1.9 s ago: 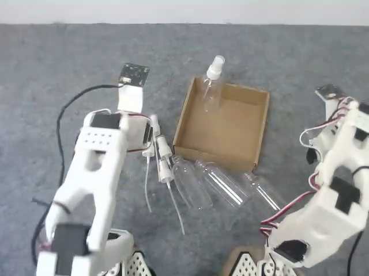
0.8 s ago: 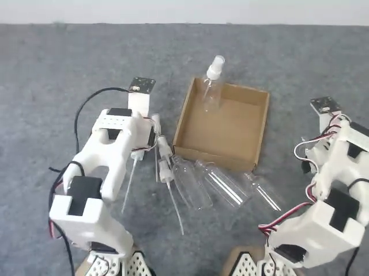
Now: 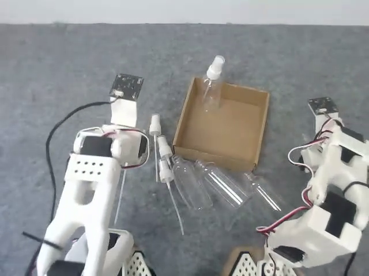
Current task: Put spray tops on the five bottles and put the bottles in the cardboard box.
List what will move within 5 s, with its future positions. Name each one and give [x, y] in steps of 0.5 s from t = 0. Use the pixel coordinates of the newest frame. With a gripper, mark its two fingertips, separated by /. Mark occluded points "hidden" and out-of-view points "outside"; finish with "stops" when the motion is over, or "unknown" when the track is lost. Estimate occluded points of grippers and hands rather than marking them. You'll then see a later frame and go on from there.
white spray top with tube: [125, 168] [127, 171] [127, 171] [127, 171] [127, 171] [124, 163] [111, 138] [93, 122] [86, 103] [92, 93] [111, 97]
clear plastic bottle: [321, 160] [313, 154] [313, 154] hidden hidden [309, 136] [249, 159] [199, 176] [179, 178] [173, 176] [170, 179]
left gripper: [122, 146]/[133, 148] [124, 149]/[135, 151] [124, 149]/[135, 151] [124, 149]/[135, 151] [124, 149]/[135, 151] [120, 139]/[132, 140] [104, 101]/[118, 100] [74, 85]/[93, 83] [57, 68]/[77, 65] [63, 58]/[82, 55] [86, 61]/[103, 58]
right gripper: [302, 168]/[326, 154] [295, 163]/[319, 148] [296, 158]/[321, 145] [296, 150]/[321, 137] [303, 147]/[326, 135] [295, 129]/[319, 121] [231, 156]/[253, 141] [180, 172]/[200, 155] [151, 170]/[174, 151] [147, 173]/[168, 148] [143, 174]/[162, 147]

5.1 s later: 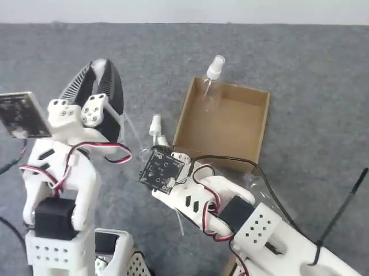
white spray top with tube: [115, 98] [122, 109] [135, 124] [148, 130] [154, 136] [152, 136] [154, 132] [160, 121] [167, 110] [160, 78] [196, 72]
clear plastic bottle: [170, 179] [171, 179] [169, 171] [168, 167] [168, 167] [166, 167] [166, 163] [170, 152] [174, 141] [168, 107] [199, 100]
left gripper: [91, 63]/[108, 60] [101, 75]/[118, 72] [117, 94]/[132, 91] [133, 98]/[149, 98] [133, 95]/[154, 96] [124, 94]/[141, 94] [114, 95]/[130, 95] [104, 101]/[124, 101] [93, 107]/[117, 108] [139, 133]/[175, 147] [140, 133]/[170, 145]
right gripper: [141, 174]/[161, 147] [144, 175]/[162, 149] [146, 164]/[168, 141] [148, 163]/[165, 137] [147, 161]/[165, 137] [145, 162]/[163, 138] [145, 158]/[165, 134] [149, 146]/[171, 124] [153, 134]/[178, 114] [148, 103]/[175, 87] [181, 93]/[208, 82]

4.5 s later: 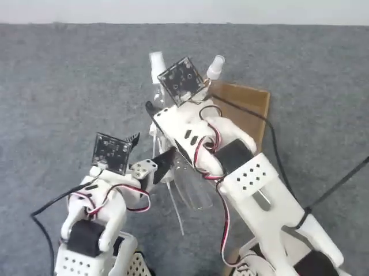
white spray top with tube: [160, 78] [196, 72] [233, 67] [262, 64] [258, 69] [255, 74] [255, 77] [257, 78] [256, 80] [254, 82] [252, 84]
clear plastic bottle: [168, 107] [199, 100] [229, 93] [253, 89] [251, 92] [249, 95] [249, 97] [249, 98] [249, 100] stops
left gripper: [139, 133]/[175, 147] [140, 133]/[170, 145] [142, 134]/[165, 142] [142, 134]/[159, 139] [136, 132]/[148, 135] [130, 130]/[136, 131] [128, 129]/[132, 130] stops
right gripper: [148, 103]/[175, 87] [181, 93]/[208, 82] [214, 83]/[241, 78] [239, 75]/[266, 74] [238, 78]/[264, 78] [236, 82]/[262, 81] [235, 83]/[263, 80] [236, 82]/[269, 76] [237, 81]/[273, 73] [239, 81]/[275, 73] [240, 81]/[276, 73]

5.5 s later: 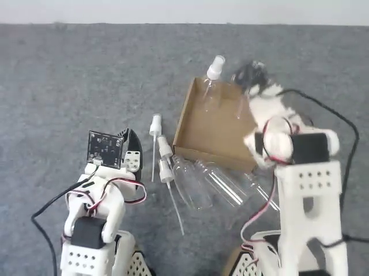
white spray top with tube: [155, 139] [155, 139] [155, 139] [155, 139] [155, 139] [155, 139] [155, 139] [147, 141] [137, 160] [134, 175] [134, 175]
clear plastic bottle: [266, 194] [266, 194] [266, 195] [288, 199] [316, 198] [328, 184] [335, 168] [330, 167] [329, 167] [326, 166] [326, 166]
left gripper: [128, 129]/[132, 130] [128, 129]/[132, 130] [128, 129]/[132, 130] [128, 129]/[132, 130] [126, 128]/[131, 129] [134, 124]/[144, 126] [144, 120]/[162, 123] [148, 124]/[158, 126] [140, 140]/[150, 143] [135, 153]/[146, 156] [135, 153]/[146, 156]
right gripper: [254, 132]/[284, 118] [255, 187]/[278, 172] [255, 201]/[276, 185] [280, 205]/[300, 190] [303, 206]/[325, 191] [312, 193]/[335, 179] [317, 177]/[342, 163] [314, 175]/[338, 161] [311, 179]/[337, 164] [309, 155]/[336, 144] [307, 162]/[330, 149]

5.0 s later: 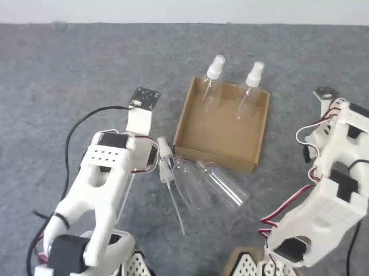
white spray top with tube: [134, 175] [135, 175] [137, 175] [139, 172] [122, 162] [71, 84] [44, 32] [38, 33] [36, 43] stops
clear plastic bottle: [326, 166] [315, 160] [305, 155] [292, 157] [256, 161] [206, 172] [196, 178] [251, 171] [313, 164] [309, 167] [305, 168]
left gripper: [135, 153]/[146, 156] [138, 155]/[148, 158] [140, 156]/[150, 160] [143, 155]/[152, 158] [125, 131]/[136, 132] [80, 98]/[88, 99] [62, 89]/[66, 89] [73, 105]/[77, 105] [74, 118]/[79, 118] [74, 126]/[78, 126] [75, 130]/[80, 130]
right gripper: [307, 162]/[330, 149] [296, 159]/[320, 145] [286, 156]/[309, 142] [274, 159]/[297, 144] [238, 161]/[259, 145] [183, 169]/[203, 152] [171, 175]/[192, 157] [233, 168]/[255, 155] [298, 159]/[323, 154] [293, 162]/[319, 158] [290, 163]/[318, 160]

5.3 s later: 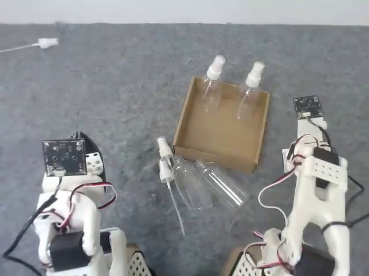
white spray top with tube: [35, 45] [35, 45] [35, 45] [35, 45] [35, 45] [35, 45] [35, 45] [35, 45] [36, 67] [38, 121] [40, 176]
left gripper: [77, 132]/[81, 132] [86, 139]/[91, 139] [95, 152]/[100, 152] [102, 170]/[106, 170] [104, 177]/[108, 177] stops
right gripper: [288, 163]/[317, 161] [287, 166]/[317, 163] [283, 173]/[311, 170] [278, 185]/[298, 185] [277, 193]/[293, 193] stops

